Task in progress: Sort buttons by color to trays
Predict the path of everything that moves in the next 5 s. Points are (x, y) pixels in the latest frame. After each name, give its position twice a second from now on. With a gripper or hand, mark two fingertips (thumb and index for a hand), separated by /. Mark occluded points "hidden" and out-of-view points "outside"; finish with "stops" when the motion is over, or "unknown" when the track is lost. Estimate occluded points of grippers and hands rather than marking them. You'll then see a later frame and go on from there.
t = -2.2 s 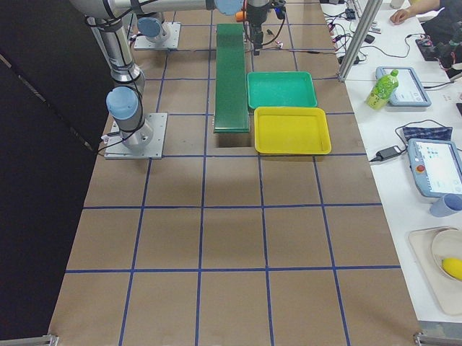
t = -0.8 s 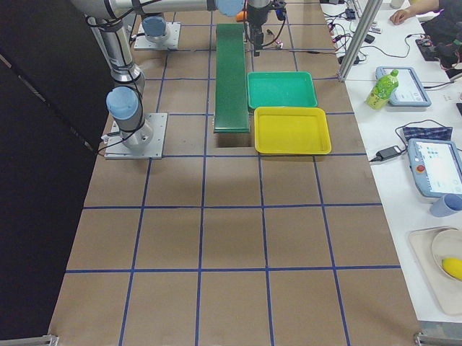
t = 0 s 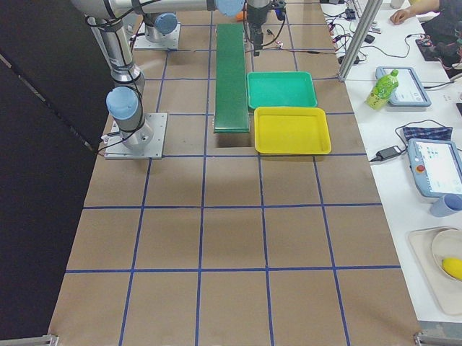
plain orange cylinder: (240, 15) (240, 15) hidden hidden hidden (237, 17) (235, 20) (234, 27) (232, 33) (231, 35) (231, 37)
robot's left gripper: outside/(244, 5) (240, 8)/(243, 14) (240, 15)/(241, 21) (243, 15)/(243, 18) (249, 9)/(245, 12) (243, 14)/(238, 17) (236, 24)/(228, 26) (235, 29)/(227, 30) (240, 25)/(227, 28) (244, 12)/(229, 17) outside/(229, 4)
robot's right gripper: (253, 42)/(256, 56) (253, 42)/(256, 55) (253, 42)/(256, 55) (253, 42)/(256, 55) (253, 42)/(256, 56) (253, 42)/(256, 56) (252, 42)/(256, 56) (252, 43)/(256, 56) (252, 42)/(255, 56) (252, 44)/(255, 57) (248, 54)/(254, 68)

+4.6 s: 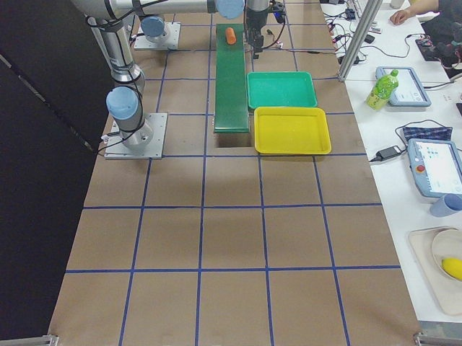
robot's left gripper: (243, 8)/(229, 14) outside/(230, 0) outside outside/(242, 6) (246, 4)/(246, 11) (246, 6)/(246, 10) outside (244, 1)/(240, 5) (238, 16)/(231, 19) (234, 25)/(226, 26) (237, 29)/(227, 32)
robot's right gripper: (251, 45)/(255, 58) (246, 60)/(254, 74) (240, 72)/(250, 86) (229, 76)/(242, 89) (225, 81)/(242, 90) (224, 82)/(243, 88) (223, 84)/(243, 87) (225, 94)/(245, 94) (224, 98)/(243, 97) stops

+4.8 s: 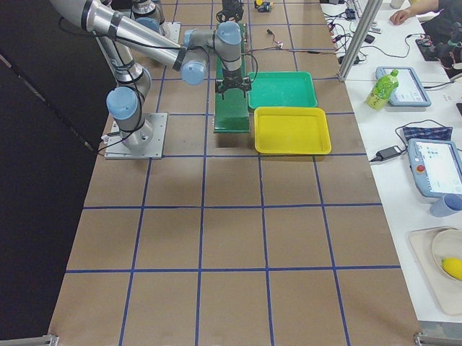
green push button: hidden hidden hidden hidden (238, 4) hidden hidden hidden hidden (241, 14) hidden
person's hand: (398, 22)/(391, 22) (398, 22)/(391, 22) (398, 22)/(391, 22) (398, 22)/(391, 22) (398, 22)/(391, 22) (398, 22)/(391, 22) (398, 22)/(391, 22) (398, 22)/(391, 22) (398, 22)/(391, 22) (398, 22)/(392, 21) (422, 15)/(420, 15)
robot's left gripper: (235, 29)/(227, 31) (241, 24)/(227, 29) (253, 4)/(241, 12) outside outside outside/(236, 6) (237, 4)/(237, 9) (240, 1)/(240, 4) (245, 0)/(244, 4) (240, 17)/(239, 21) (233, 28)/(232, 32)

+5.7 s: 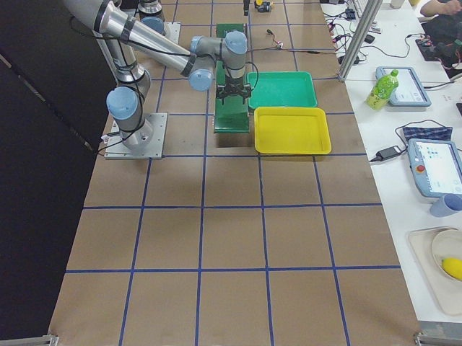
plain orange cylinder: (232, 86) (232, 88) (232, 90) (232, 93) (232, 95) (232, 98) (232, 100) (232, 103) (232, 106) (232, 109) (232, 111)
yellow push button: (262, 4) (262, 4) (262, 4) (262, 4) (262, 4) (262, 4) hidden hidden hidden hidden (248, 16)
robot's left gripper: (248, 4)/(247, 13) outside outside outside/(250, 3) (256, 2)/(248, 6) (258, 3)/(251, 6) (259, 3)/(252, 6) (258, 3)/(255, 5) outside outside/(256, 1) (247, 19)/(246, 21)
robot's right gripper: (223, 103)/(242, 103) (220, 101)/(239, 101) (220, 101)/(239, 100) (221, 101)/(240, 100) (227, 97)/(246, 95) (229, 95)/(248, 94) (229, 92)/(246, 97) (232, 87)/(244, 98) (234, 85)/(240, 98) stops

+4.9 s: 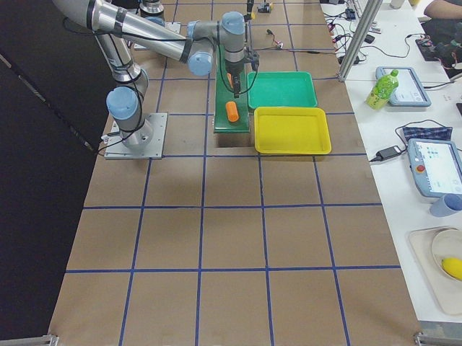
plain orange cylinder: (232, 111) (232, 114) (232, 117) (232, 120) (232, 124) (237, 136) (242, 147) (243, 155) (243, 157) stops
orange cylinder with white print: (232, 80) (232, 83) (233, 85) (233, 88) (233, 90) (233, 93) (234, 95) (234, 98) (234, 101) (234, 104) (234, 106)
robot's left gripper: (250, 15)/(249, 17) (234, 26)/(235, 29) (233, 22)/(235, 29) (245, 4)/(247, 12) outside/(257, 3) (261, 2)/(259, 9) (259, 7)/(256, 13) (258, 9)/(256, 15) stops

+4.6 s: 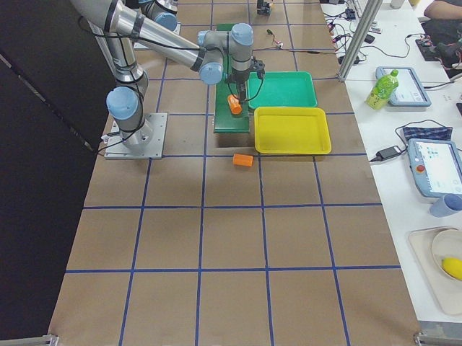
plain orange cylinder: (243, 160) (243, 160) (243, 160) (243, 160) (243, 160) (243, 160) (243, 160) (243, 160) (241, 169) (240, 177) (240, 182)
orange cylinder with white print: (234, 105) (234, 107) (234, 110) (235, 112) (235, 115) (235, 118) (235, 121) (235, 123) (241, 134) (247, 145) (250, 151)
green push button: (231, 78) (231, 80) (231, 82) (231, 84) (231, 87) (231, 90) (236, 88) (241, 86) (256, 89) (271, 92) (279, 94)
robot's left gripper: (259, 9)/(257, 15) (259, 11)/(258, 15) (260, 11)/(258, 15) (261, 8)/(260, 11) (253, 3)/(253, 6) (240, 16)/(240, 19) (230, 27)/(230, 31) (232, 24)/(233, 31) outside/(248, 8) outside outside/(263, 4)
robot's right gripper: (238, 89)/(241, 103) (242, 85)/(245, 99) (242, 81)/(245, 95) (239, 81)/(241, 94) (233, 78)/(235, 91) (237, 83)/(239, 95) (238, 88)/(240, 93) (248, 84)/(249, 89) (277, 81)/(279, 87) (282, 80)/(286, 92) (270, 74)/(274, 86)

